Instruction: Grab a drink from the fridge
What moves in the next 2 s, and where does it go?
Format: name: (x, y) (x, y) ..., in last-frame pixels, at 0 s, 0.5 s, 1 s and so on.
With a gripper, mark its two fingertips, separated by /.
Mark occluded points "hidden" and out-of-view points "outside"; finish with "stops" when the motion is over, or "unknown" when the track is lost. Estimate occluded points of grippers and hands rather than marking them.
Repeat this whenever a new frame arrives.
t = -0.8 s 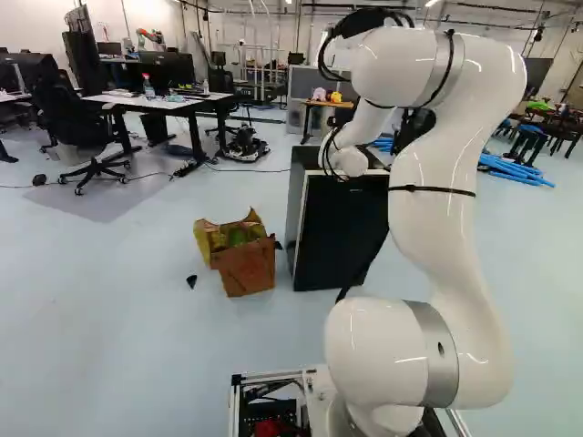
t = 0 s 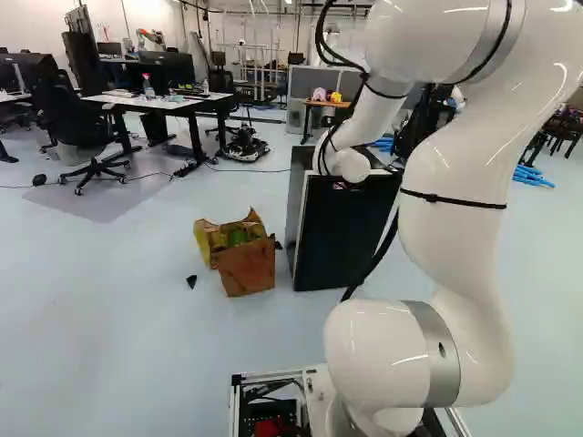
robot's right gripper: (323, 146)/(335, 147) (317, 156)/(330, 157) (313, 171)/(327, 171) (311, 185)/(325, 185) (310, 194)/(324, 194)

